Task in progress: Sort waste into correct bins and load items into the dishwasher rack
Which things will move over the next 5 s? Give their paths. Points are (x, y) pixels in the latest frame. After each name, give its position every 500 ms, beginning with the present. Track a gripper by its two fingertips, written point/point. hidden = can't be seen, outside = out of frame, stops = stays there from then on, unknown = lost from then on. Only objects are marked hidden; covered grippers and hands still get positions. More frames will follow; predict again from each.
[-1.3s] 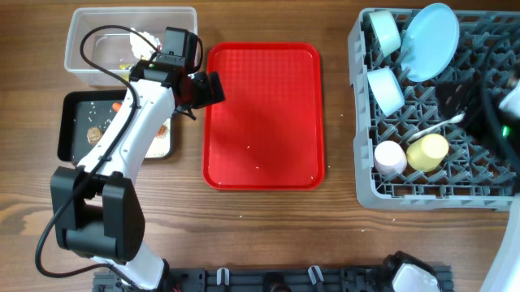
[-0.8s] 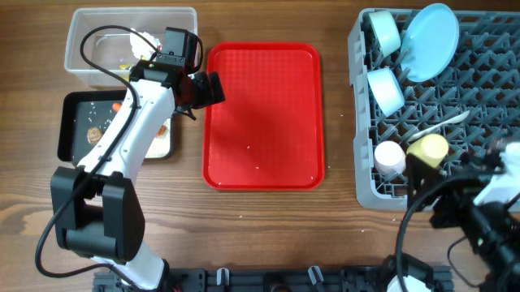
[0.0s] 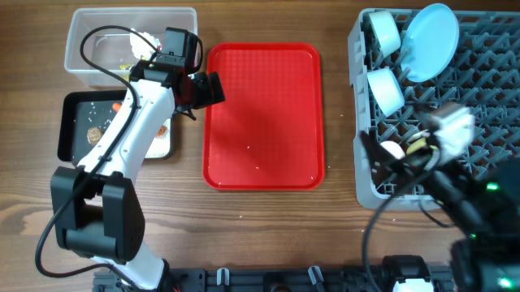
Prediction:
robot's left gripper: (180, 105)/(217, 94) (180, 105)/(217, 94) (180, 105)/(217, 94) (180, 105)/(217, 94) (180, 105)/(217, 94) (181, 88)/(220, 78) (141, 110)/(180, 100) (133, 148)/(170, 142) (135, 157)/(171, 152) stops
robot's right gripper: (361, 131)/(409, 104) (353, 146)/(395, 134) (359, 151)/(398, 147) (352, 155)/(394, 146) stops

